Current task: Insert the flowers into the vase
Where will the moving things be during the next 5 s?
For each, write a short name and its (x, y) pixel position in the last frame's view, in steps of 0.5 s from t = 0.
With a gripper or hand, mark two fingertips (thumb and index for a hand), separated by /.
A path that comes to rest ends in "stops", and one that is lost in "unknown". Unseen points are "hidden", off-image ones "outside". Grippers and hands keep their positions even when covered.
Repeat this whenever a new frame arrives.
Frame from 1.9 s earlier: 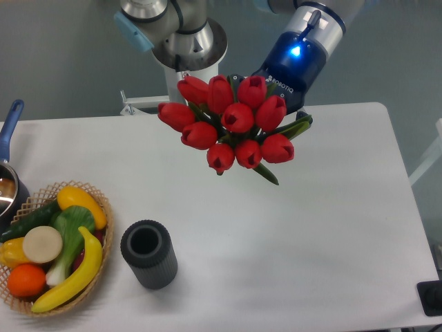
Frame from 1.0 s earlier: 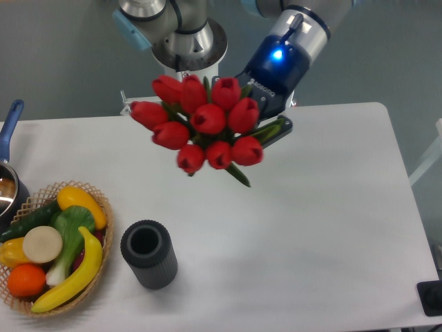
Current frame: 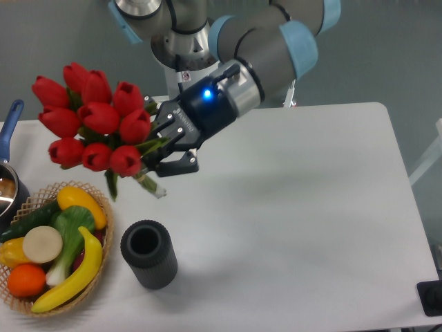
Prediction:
red tulip bouquet: (103, 131) (110, 151) (122, 170) (118, 184) (119, 196) (122, 207) (128, 214) (135, 221) (139, 229) (143, 232) (146, 230)
gripper: (124, 173)/(115, 160) (117, 196)/(110, 181) (128, 214)/(120, 199) (123, 224)/(115, 208) (123, 233)/(115, 216) (123, 236)/(116, 220) (126, 238)/(119, 222) (132, 242)/(124, 225) (136, 251)/(129, 235) stops

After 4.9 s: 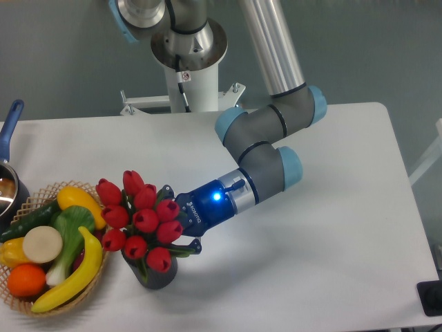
red tulip bouquet: (144, 231) (154, 225) (158, 221) (157, 221) (153, 228) (156, 227) (153, 227) (152, 225) (154, 223) (153, 221) (148, 221)
gripper: (140, 251)/(132, 236) (140, 250)/(132, 234) (149, 248)/(141, 233) (147, 248)/(140, 234) (148, 250)/(140, 236) (152, 255)/(138, 229) (156, 257)/(137, 223) (161, 259)/(139, 220) (168, 256)/(146, 219) (212, 254)/(187, 222) (232, 238)/(206, 209)

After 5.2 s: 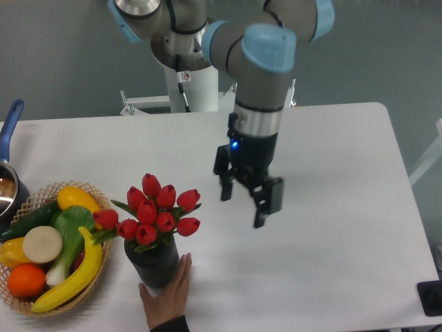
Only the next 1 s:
red tulip bouquet: (150, 221) (151, 211) (189, 204)
dark grey ribbed vase: (152, 254) (153, 247) (182, 241)
human hand: (141, 284)/(184, 256) (140, 270)/(182, 246) (165, 261)/(208, 243)
gripper: (258, 226)/(228, 201) (312, 169)/(271, 154) (323, 127)/(285, 110)

